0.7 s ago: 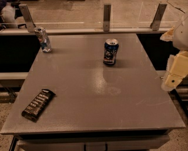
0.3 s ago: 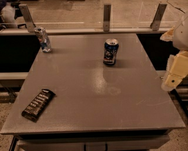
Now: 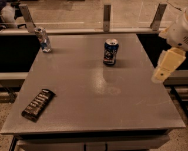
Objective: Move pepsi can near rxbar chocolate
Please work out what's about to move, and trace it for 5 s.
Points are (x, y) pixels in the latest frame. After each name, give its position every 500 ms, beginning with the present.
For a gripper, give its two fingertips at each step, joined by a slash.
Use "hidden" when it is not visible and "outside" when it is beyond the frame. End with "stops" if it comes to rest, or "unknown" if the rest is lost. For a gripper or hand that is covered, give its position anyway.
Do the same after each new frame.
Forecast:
blue Pepsi can: (111, 52) (111, 52) (111, 52) (111, 52) (111, 51) (111, 49) (109, 44) (92, 41) (71, 46) (57, 53) (58, 62)
robot gripper with yellow fingers: (155, 80)/(160, 35) (129, 67)/(143, 36) (109, 56)/(120, 39) (102, 55)/(112, 40) (101, 53)/(109, 41) (102, 50)/(108, 39) (100, 44)/(105, 33) (85, 41)/(89, 29) (64, 46)/(67, 34) (49, 54)/(51, 40) (50, 64)/(51, 50)

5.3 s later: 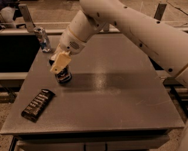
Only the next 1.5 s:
robot gripper with yellow fingers: (53, 71)/(53, 56) (52, 72)/(52, 57) (52, 75)/(53, 55) (52, 78)/(53, 53)

